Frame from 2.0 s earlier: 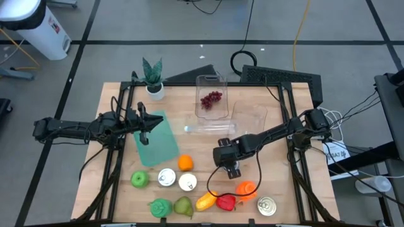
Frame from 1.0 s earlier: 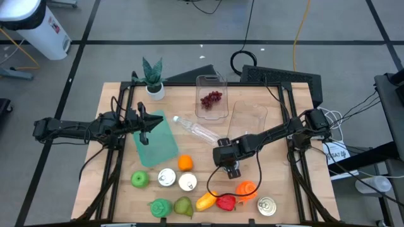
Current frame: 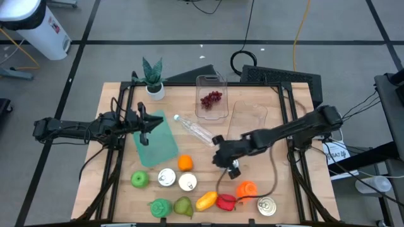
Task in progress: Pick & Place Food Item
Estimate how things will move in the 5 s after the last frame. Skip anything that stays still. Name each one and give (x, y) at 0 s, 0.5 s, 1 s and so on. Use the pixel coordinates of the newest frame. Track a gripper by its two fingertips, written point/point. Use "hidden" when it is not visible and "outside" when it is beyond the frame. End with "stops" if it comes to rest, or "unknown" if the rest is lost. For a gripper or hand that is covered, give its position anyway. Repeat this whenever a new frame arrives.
robot's left gripper: (163, 118)/(163, 120) (163, 119)/(164, 121) (163, 118)/(164, 120) (163, 118)/(164, 120) (184, 133)/(184, 136) (222, 161)/(223, 163) (226, 158)/(226, 160) (228, 163)/(228, 165) (219, 161)/(219, 163) (201, 160)/(201, 162) (198, 155)/(198, 158)
robot's right gripper: (213, 163)/(213, 163) (242, 154)/(242, 154) (251, 143)/(251, 143) (247, 138)/(247, 136) stops

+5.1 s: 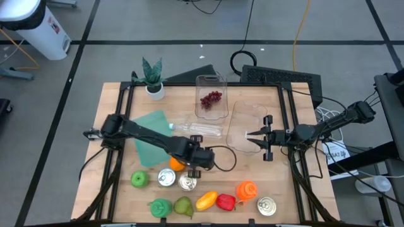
clear plastic bottle: (198, 129) (198, 129) (198, 129) (198, 129) (198, 129) (198, 129) (198, 130) (199, 130) (204, 130) (206, 131) (205, 133)
robot's left gripper: (201, 155)/(201, 157) (185, 135)/(185, 137) (178, 121)/(179, 123) (179, 118)/(180, 120) (172, 114)/(173, 116) (165, 111)/(166, 113) (165, 111)/(166, 113) (165, 112)/(166, 114) (165, 112)/(166, 114) (165, 113)/(166, 115) (181, 114)/(181, 117)
robot's right gripper: (248, 138)/(248, 134) (247, 127)/(248, 123) (236, 122)/(238, 117) (212, 131)/(212, 127) (195, 119)/(195, 113) (189, 128)/(187, 122) (184, 127)/(183, 119) (189, 128)/(188, 121) (191, 131)/(190, 123) (190, 129)/(190, 120) (199, 130)/(198, 123)

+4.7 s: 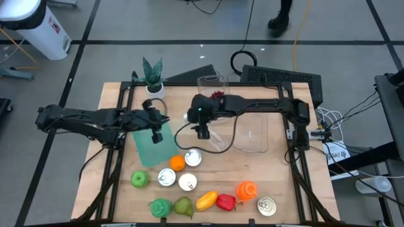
clear plastic bottle: (206, 132) (205, 133) (205, 133) (207, 133) (207, 133) (208, 133) (208, 133) (209, 130) (208, 123) (204, 113) (198, 111)
bunch of red grapes: (213, 100) (213, 100) (213, 100) (213, 100) (213, 100) (213, 100) (213, 100) (215, 99) (221, 98) stops
robot's left gripper: (170, 117)/(171, 119) (185, 110)/(185, 112) (195, 103)/(192, 112) (192, 97)/(187, 111) (191, 114)/(188, 126) (191, 111)/(190, 125) (190, 116)/(189, 129) (188, 119)/(187, 129) (185, 125)/(185, 130) (176, 112)/(177, 117) (169, 106)/(169, 112)
robot's right gripper: (192, 128)/(191, 119) (210, 129)/(209, 126) (231, 132)/(231, 130) (237, 124)/(237, 123) (237, 119)/(237, 118) (237, 120)/(237, 119) (237, 120)/(237, 118) (237, 119)/(237, 118) (237, 121)/(237, 120) (238, 124)/(237, 123) (238, 129)/(237, 128)

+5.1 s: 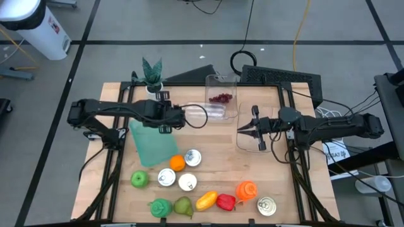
clear plastic bottle: (197, 110) (211, 93) (213, 89) (214, 85) (215, 86) (216, 89) (217, 90) (217, 91) (216, 92) (214, 94) (212, 96)
shallow clear plastic tray: (254, 127) (254, 127) (254, 127) (254, 127) (254, 127) (253, 127) (249, 126) (241, 124) (232, 122) (228, 122) (227, 122)
deep clear plastic container: (221, 98) (222, 98) (221, 98) (221, 98) (221, 98) (221, 98) (218, 99) (212, 100) (205, 100) (202, 100) (201, 100)
bunch of red grapes: (220, 99) (219, 101) (219, 101) (219, 101) (218, 102) (218, 102) (216, 102) (211, 102) (205, 102) stops
robot's left gripper: (169, 103)/(169, 109) (184, 75)/(183, 81) (182, 69)/(182, 75) (185, 73)/(185, 79) (186, 76)/(186, 82) (186, 77)/(186, 83) (186, 77)/(187, 83) (187, 79)/(187, 85) (185, 80)/(185, 86) (183, 80)/(182, 86) (181, 79)/(180, 85)
robot's right gripper: (238, 131)/(237, 130) (240, 136)/(240, 136) (247, 115)/(247, 115) (260, 122)/(260, 122) (280, 127)/(280, 127) (274, 128)/(274, 128) (263, 130)/(263, 130) (258, 123)/(258, 123) (251, 114)/(251, 114) (249, 113)/(249, 113) (247, 113)/(247, 113)

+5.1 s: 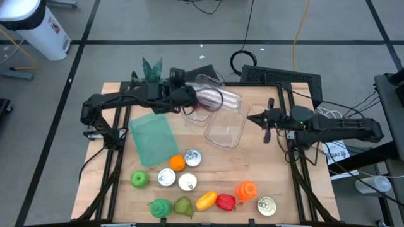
clear plastic bottle: (212, 96) (211, 96) (209, 96) (210, 98) (211, 102) (216, 108) (230, 120) stops
robot's left gripper: (182, 80)/(182, 86) (194, 85)/(190, 89) (201, 83)/(197, 86) (204, 83)/(200, 86) (206, 82)/(201, 85) (204, 82)/(197, 86) (206, 80)/(199, 85) (176, 77)/(177, 80) (174, 104)/(174, 106) (172, 112)/(172, 114) (171, 112)/(171, 115)
robot's right gripper: (248, 117)/(248, 117) (249, 123)/(249, 123) (248, 124)/(248, 124) (247, 125)/(247, 125) (244, 126)/(244, 126) (244, 126)/(244, 126) (244, 126)/(244, 126) (244, 126)/(244, 126) (240, 97)/(241, 95) (235, 90)/(241, 86) (230, 95)/(236, 92)

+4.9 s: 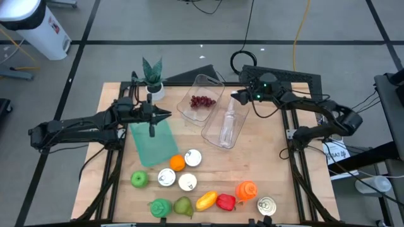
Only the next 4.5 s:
clear plastic bottle: (229, 120) (229, 120) (229, 121) (241, 122) (259, 122) (261, 122) (262, 119) (262, 118) stops
shallow clear plastic tray: (225, 123) (225, 123) (226, 123) (240, 122) (263, 119) stops
robot's right gripper: (231, 94)/(236, 91) (229, 95)/(234, 92) (226, 97)/(231, 93) (224, 96)/(226, 94) (221, 98)/(222, 97) (231, 107)/(233, 100) (233, 119)/(233, 109) (235, 121)/(237, 110) (236, 119)/(238, 109) (234, 120)/(236, 112)

